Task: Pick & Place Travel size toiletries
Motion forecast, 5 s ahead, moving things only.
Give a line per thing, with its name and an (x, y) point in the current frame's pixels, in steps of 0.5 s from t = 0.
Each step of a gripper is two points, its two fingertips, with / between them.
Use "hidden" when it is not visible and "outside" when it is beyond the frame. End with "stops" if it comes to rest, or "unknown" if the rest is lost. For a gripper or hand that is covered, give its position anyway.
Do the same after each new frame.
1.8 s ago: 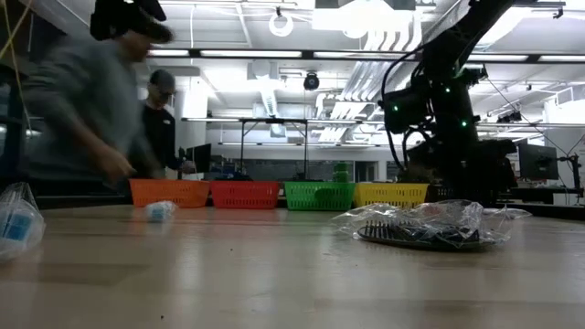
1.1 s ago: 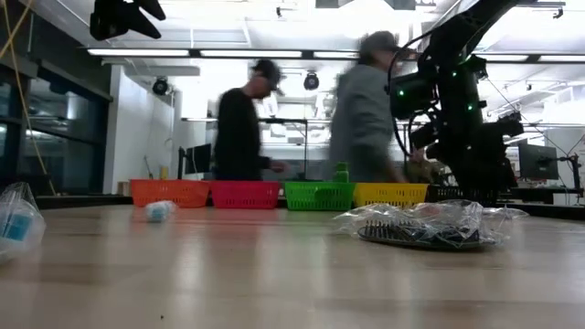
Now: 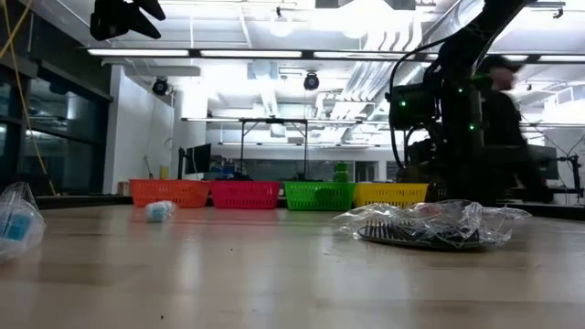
pink toothbrush in clear wrapper: (473, 212) (486, 206) (440, 153) (353, 67) (296, 14) (273, 14) (269, 18) (252, 33) (216, 76) (186, 123) (180, 154)
robot's left gripper: (161, 37)/(165, 20) (160, 36)/(164, 19) (162, 39)/(166, 23) (201, 35)/(206, 20) outside outside outside outside (235, 54)/(236, 54) (203, 116)/(204, 116) (192, 153)/(193, 153)
robot's right gripper: (476, 221)/(466, 220) (477, 216)/(475, 216) (436, 159)/(435, 160) (341, 73)/(340, 75) outside outside outside outside/(276, 8) outside/(342, 10) outside/(366, 17) outside/(365, 17)

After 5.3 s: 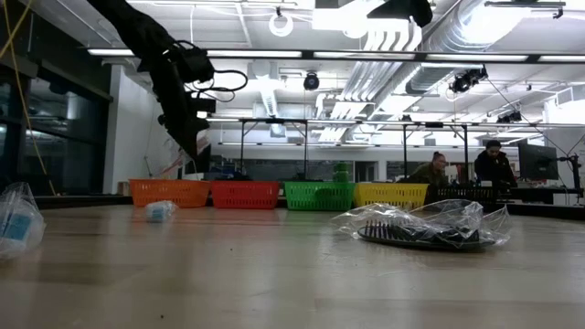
pink toothbrush in clear wrapper: (181, 161) (185, 179) stops
blue toothbrush in clear wrapper: (160, 211) (160, 211) (160, 211) (160, 211) (160, 211) (160, 211) (156, 211) (153, 211) (140, 194) (192, 121) (191, 141)
robot's left gripper: (193, 156)/(195, 157) (180, 159)/(184, 161) (166, 141)/(174, 136) (161, 135)/(172, 131) (162, 162)/(177, 161) (156, 193)/(172, 194) (159, 207)/(175, 209) (143, 220)/(157, 221) (138, 205)/(140, 205) (186, 128)/(186, 128) (190, 138)/(190, 139)
robot's right gripper: outside/(365, 17) outside/(365, 17) (356, 7)/(372, 35) (357, 9)/(373, 37) (357, 2)/(367, 31) outside/(365, 27) outside/(365, 27) outside/(366, 29) outside/(365, 28) outside/(365, 27) (357, 4)/(368, 30)

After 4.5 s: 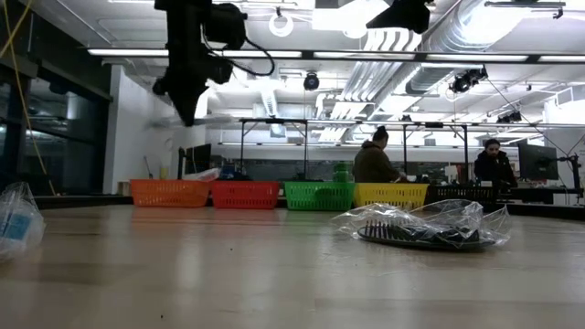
blue toothbrush in clear wrapper: (192, 121) (191, 141) (189, 161) (182, 180) (174, 190) stops
robot's left gripper: (186, 128)/(186, 128) (190, 138)/(190, 139) (184, 161)/(185, 161) (177, 180)/(177, 180) (173, 177)/(173, 179) (170, 152)/(177, 150) (161, 128)/(171, 125) (116, 117)/(131, 113) (15, 98)/(20, 81) outside outside
robot's right gripper: outside/(365, 27) (357, 4)/(368, 30) (357, 7)/(370, 32) (358, 10)/(372, 33) (358, 10)/(372, 33) (357, 9)/(371, 33) (363, 22)/(378, 45) stops

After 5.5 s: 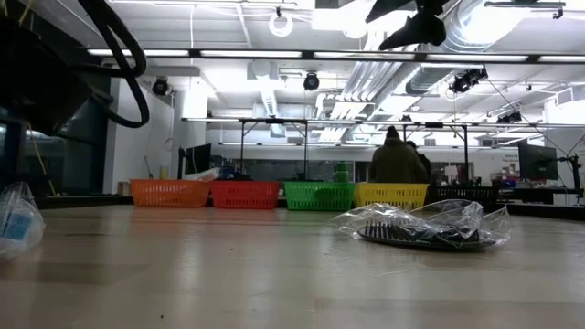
black hairbrush in clear wrapper: hidden hidden hidden hidden (93, 103) (199, 121) (223, 137) (246, 153) (251, 165) (243, 176) (238, 183)
robot's left gripper: outside outside outside outside (91, 111)/(91, 111) (215, 131)/(215, 131) (239, 135)/(239, 135) (251, 153)/(251, 153) (249, 163)/(249, 163) (241, 166)/(241, 166) (238, 163)/(244, 163)

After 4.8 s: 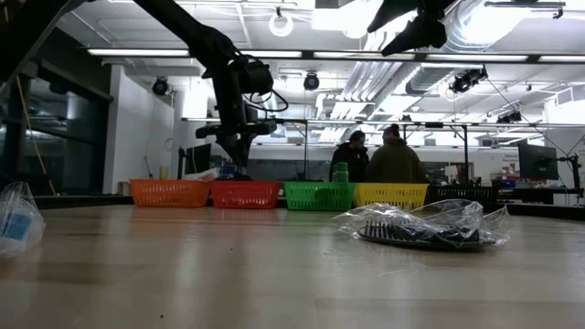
black hairbrush in clear wrapper: (424, 229) (424, 229) (424, 229) (424, 229) (425, 229) (430, 228) (427, 225) (417, 217) (339, 176) (286, 107) (258, 101)
robot's left gripper: (239, 166)/(244, 166) (243, 149)/(249, 148) (227, 111)/(232, 111) (177, 88)/(181, 86) (156, 82)/(159, 78) stops
robot's right gripper: (368, 33)/(381, 55) (371, 36)/(384, 58) (375, 30)/(380, 62) (381, 75)/(369, 108) (390, 203)/(391, 217) (415, 254)/(420, 247) (421, 252)/(421, 251) (400, 240)/(400, 240) (348, 180)/(348, 180) (293, 104)/(293, 104) (280, 97)/(280, 97)

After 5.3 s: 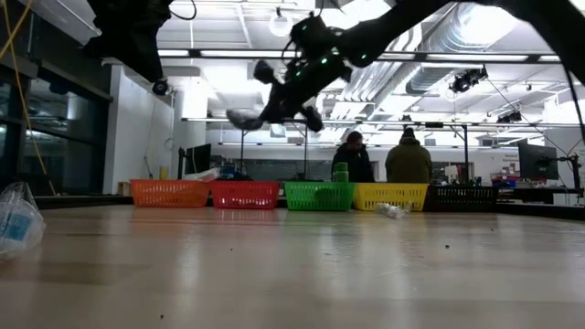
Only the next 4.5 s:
black hairbrush in clear wrapper: (244, 120) (243, 138) (248, 147) (250, 153) (245, 190) stops
robot's left gripper: (156, 82)/(162, 78) (155, 82)/(161, 79) (155, 82)/(160, 78) (155, 82)/(160, 78) (154, 82)/(160, 78) (150, 75)/(156, 70) (147, 71)/(152, 67) stops
robot's right gripper: (262, 114)/(262, 114) (262, 134)/(262, 134) (264, 139)/(266, 140) (264, 140)/(270, 145) (256, 132)/(268, 143) (267, 105)/(279, 116) (317, 112)/(333, 118) (352, 161)/(370, 162) (376, 193)/(393, 193) (383, 211)/(401, 212)

